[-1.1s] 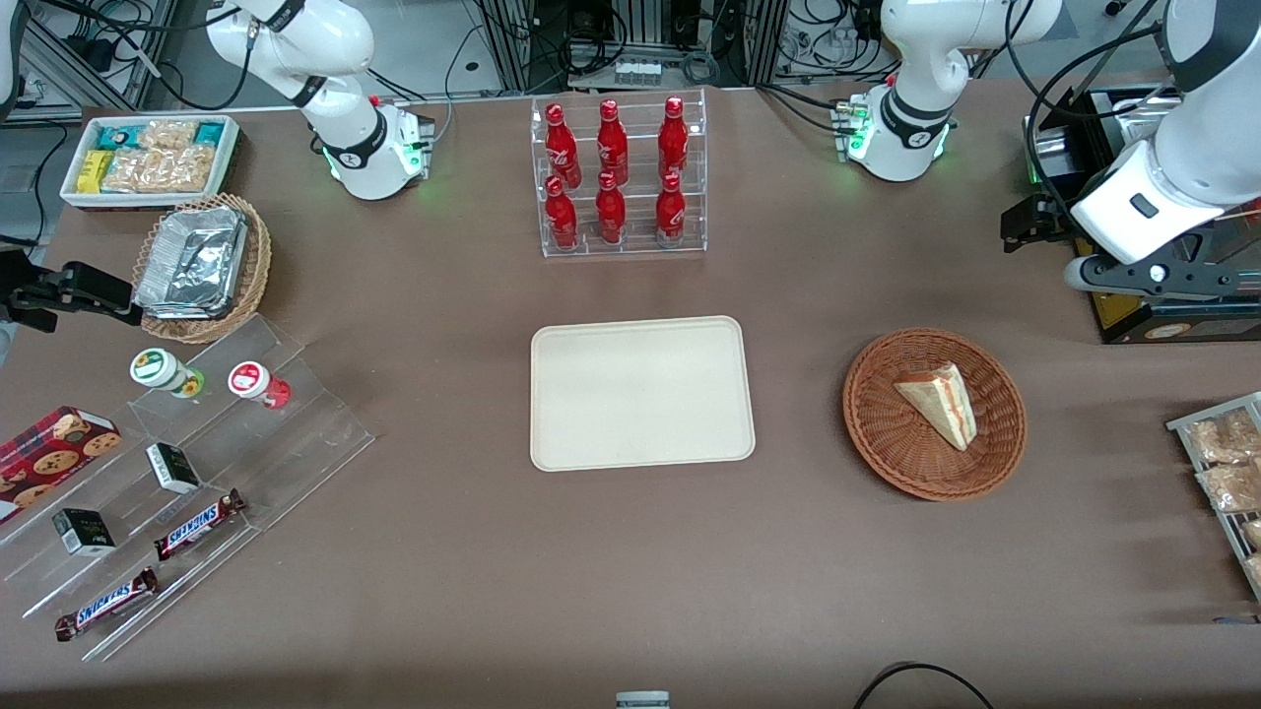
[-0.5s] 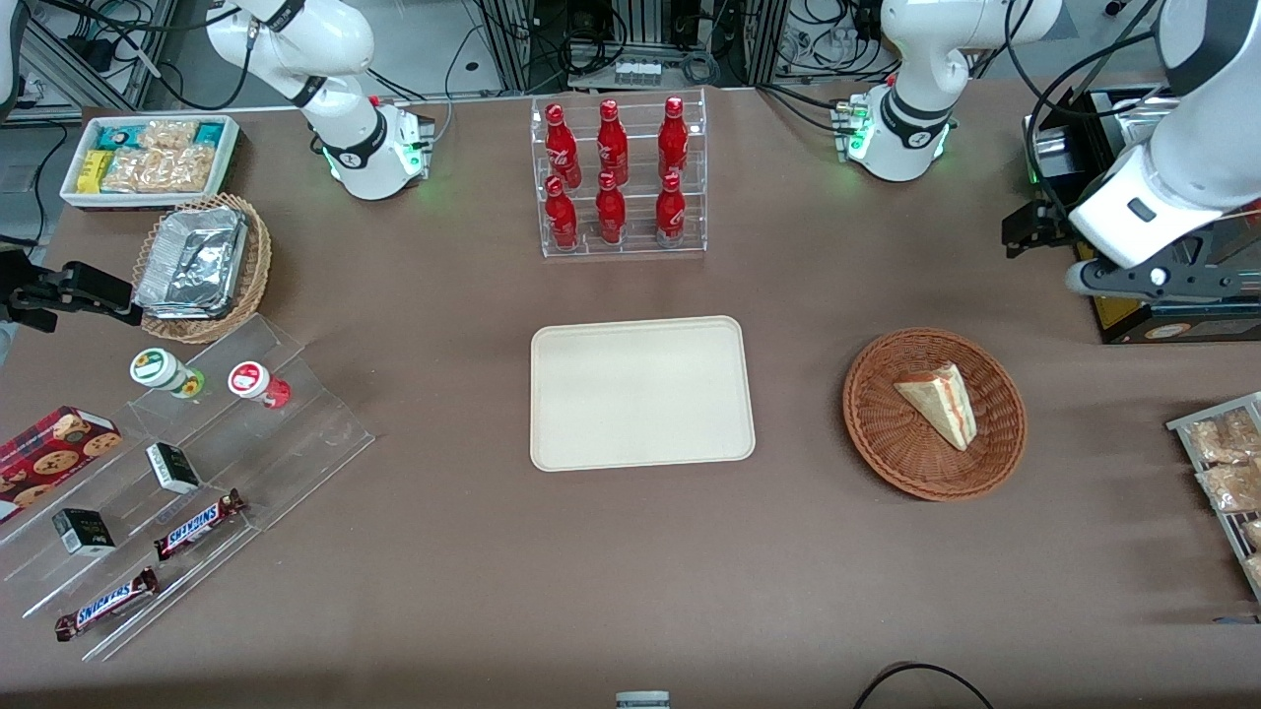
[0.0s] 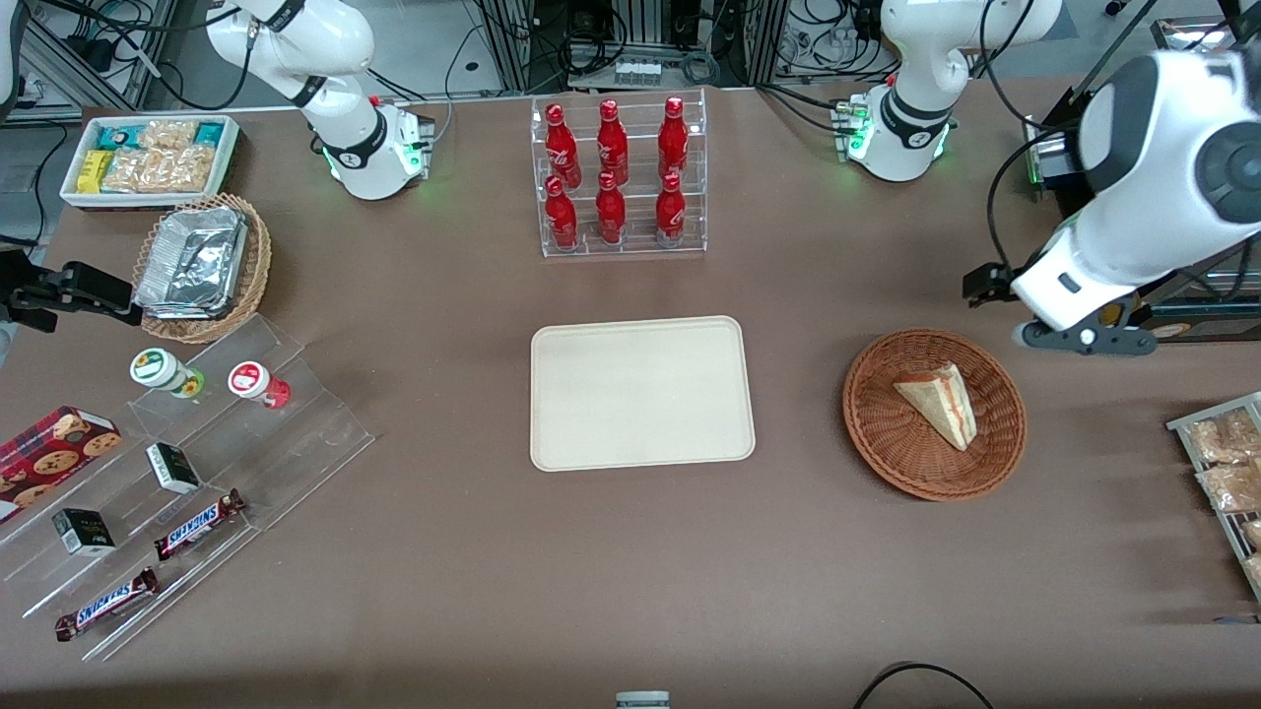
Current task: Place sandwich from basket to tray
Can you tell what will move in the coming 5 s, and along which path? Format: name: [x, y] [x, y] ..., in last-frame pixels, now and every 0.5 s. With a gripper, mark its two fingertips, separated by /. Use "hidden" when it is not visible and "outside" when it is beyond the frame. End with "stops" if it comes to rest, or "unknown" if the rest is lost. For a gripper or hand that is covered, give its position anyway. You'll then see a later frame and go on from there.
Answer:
triangular sandwich: [942, 404] [942, 404] [942, 404] [942, 404] [942, 404] [942, 404] [942, 404] [923, 400] [874, 390] [825, 381] [745, 381]
gripper: [976, 300]/[1048, 305] [949, 336]/[1013, 337] [931, 365]/[989, 358] [929, 382]/[980, 359] [933, 391]/[979, 364] [926, 396]/[969, 368] [926, 395]/[956, 374] [933, 382]/[945, 374] [897, 359]/[905, 355] [816, 340]/[826, 338] [715, 338]/[724, 338]

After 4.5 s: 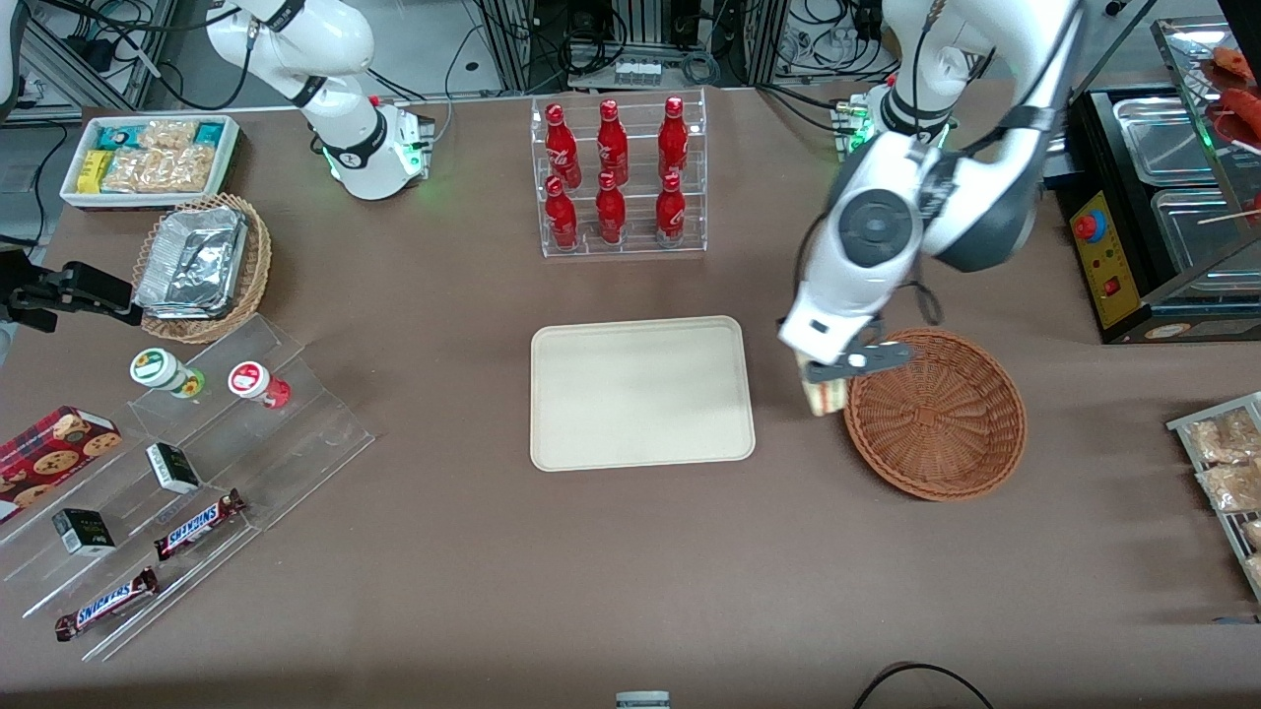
triangular sandwich: [822, 380] [740, 381] [659, 382] [637, 396] stops
gripper: [810, 339]/[820, 337] [710, 338]/[719, 338] [657, 349]/[665, 349] [635, 370]/[643, 369] [635, 371]/[643, 371] [631, 367]/[641, 366] [612, 367]/[657, 363] [608, 348]/[665, 341] [649, 357]/[710, 358] [730, 354]/[797, 358] [851, 363]/[922, 370]

